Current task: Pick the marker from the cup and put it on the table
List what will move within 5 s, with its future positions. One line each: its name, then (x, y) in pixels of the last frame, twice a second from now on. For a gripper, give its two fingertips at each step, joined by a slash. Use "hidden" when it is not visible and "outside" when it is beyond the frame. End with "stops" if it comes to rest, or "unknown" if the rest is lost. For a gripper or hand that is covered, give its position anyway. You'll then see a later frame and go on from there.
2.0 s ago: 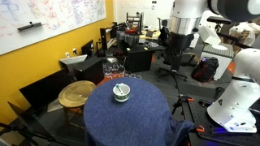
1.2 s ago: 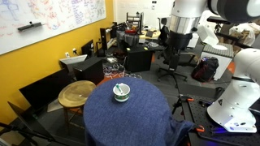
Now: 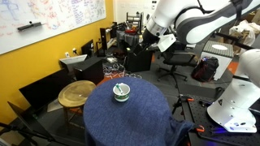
gripper: (142, 50)/(134, 56) (138, 56)/(130, 62) (135, 61)/(127, 67) (135, 61)/(127, 68) (133, 68)/(126, 75) (128, 72)/(121, 79) (124, 75)/(117, 82) (123, 80)/(116, 87) (123, 84)/(116, 90) (121, 85)/(115, 91) (119, 87)/(117, 89)

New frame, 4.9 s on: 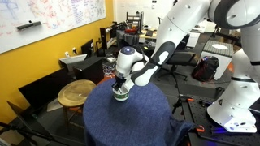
green and white marker: (119, 89) (121, 89) (122, 88) (124, 85) (126, 79) (131, 76) (137, 74) (140, 75) (142, 76) (144, 77) (147, 79)
gripper: (120, 87)/(116, 90) (119, 86)/(117, 88) (120, 84)/(119, 86) (121, 80)/(119, 81) (124, 72)/(122, 74) (130, 68)/(127, 69) (137, 67)/(135, 68) (141, 69)/(138, 69) (142, 70)/(140, 70) (145, 72)/(143, 72) (150, 77)/(148, 77)

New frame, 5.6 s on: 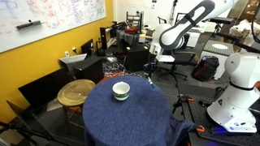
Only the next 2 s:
green and white marker: (150, 82) (149, 83) (147, 86) (145, 89) (143, 91)
gripper: (149, 78)/(147, 78) (147, 78)/(145, 79) (147, 79)/(143, 80) (148, 77)/(139, 79) (147, 77)/(138, 79)

